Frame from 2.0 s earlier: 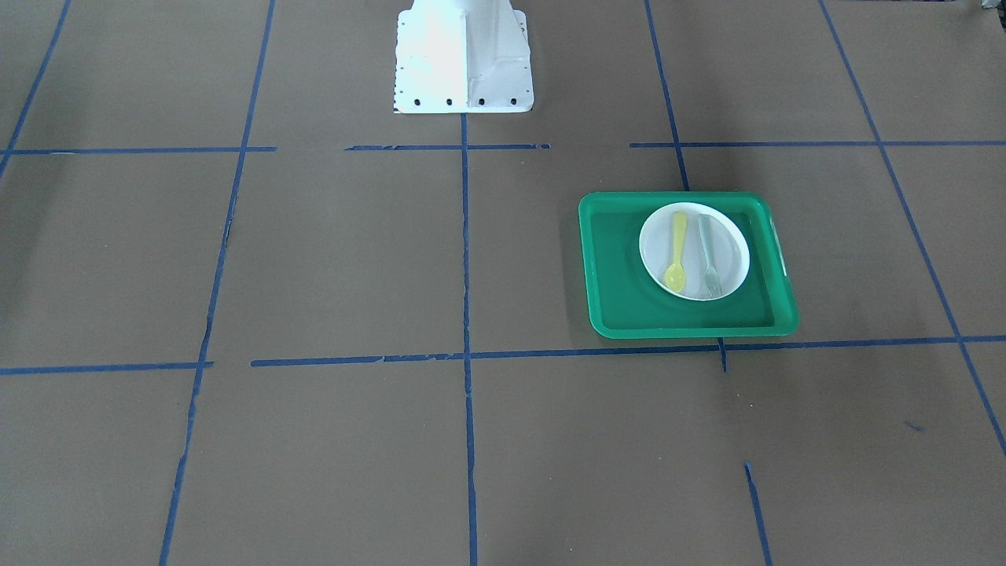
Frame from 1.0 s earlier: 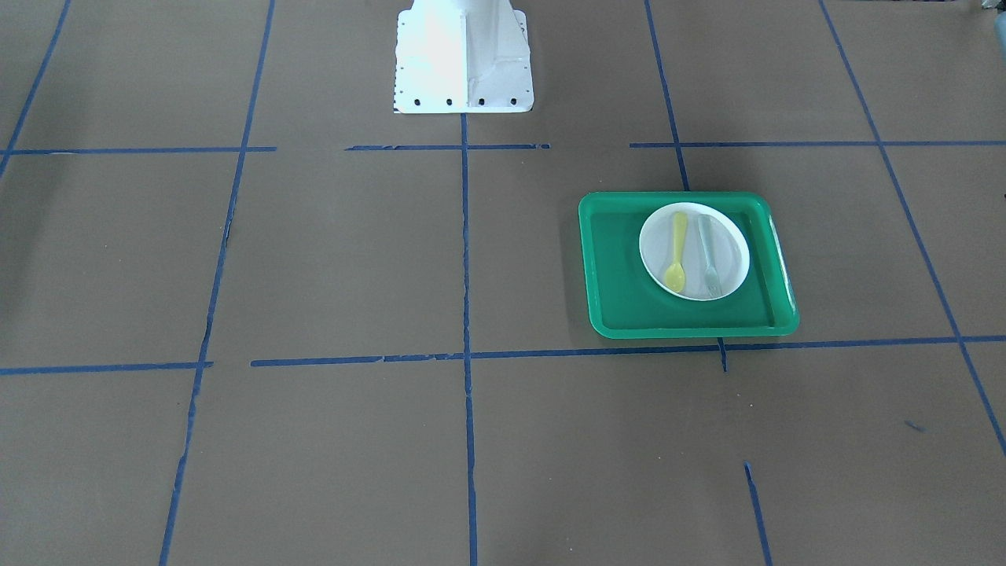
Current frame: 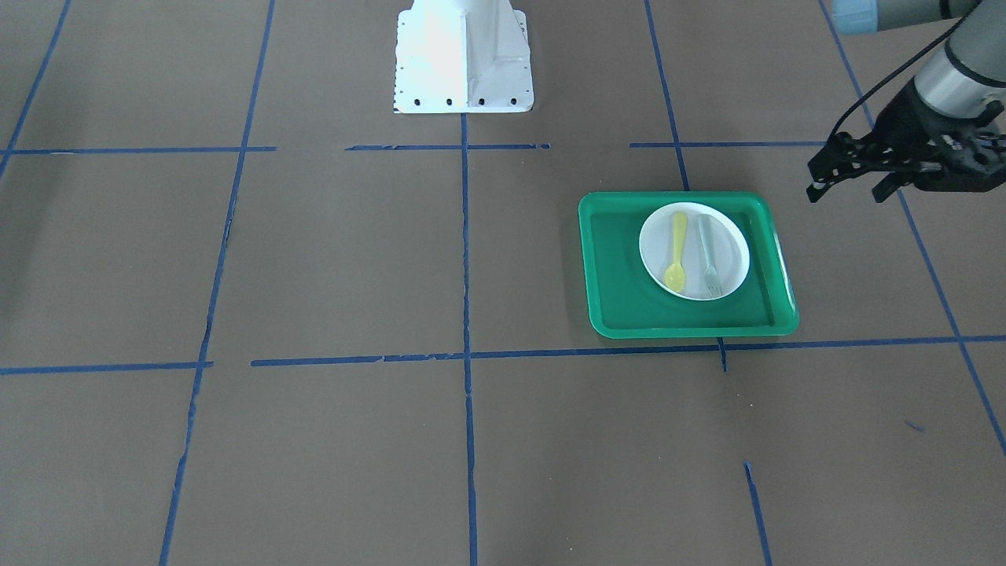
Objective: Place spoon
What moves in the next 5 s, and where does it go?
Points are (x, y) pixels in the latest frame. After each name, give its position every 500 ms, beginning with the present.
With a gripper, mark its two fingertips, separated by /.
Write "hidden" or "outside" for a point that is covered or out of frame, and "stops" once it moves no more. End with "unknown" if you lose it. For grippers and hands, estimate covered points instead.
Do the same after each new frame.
yellow plastic spoon: (676, 255) (676, 255) (676, 255) (676, 255) (676, 255) (676, 255) (677, 253) (677, 246) (658, 240) (630, 245) (625, 258)
robot's left gripper: (846, 203)/(785, 204) (749, 236)/(694, 241) (720, 249)/(671, 254) (708, 249)/(667, 253) (697, 251)/(659, 253) (691, 252)/(658, 253) (684, 252)/(668, 253) (679, 247)/(670, 247) (675, 223)/(666, 223) (634, 241)/(624, 242) (624, 259)/(615, 259)

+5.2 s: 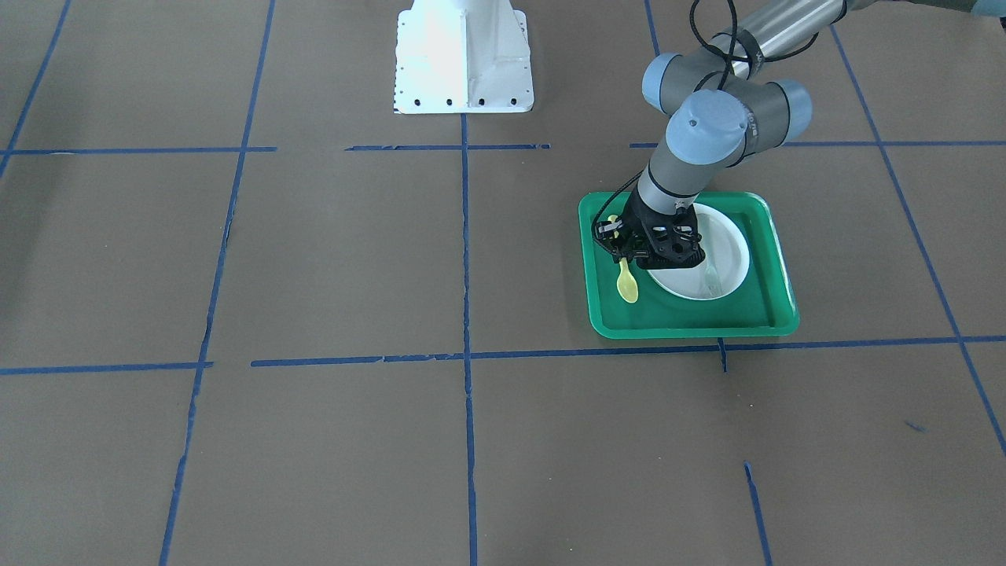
robot's left gripper: (625, 261)/(616, 261) (629, 263)/(615, 264) (635, 255)/(606, 256) (689, 241)/(637, 240) (861, 265)/(784, 261) outside/(966, 243) outside outside outside outside outside

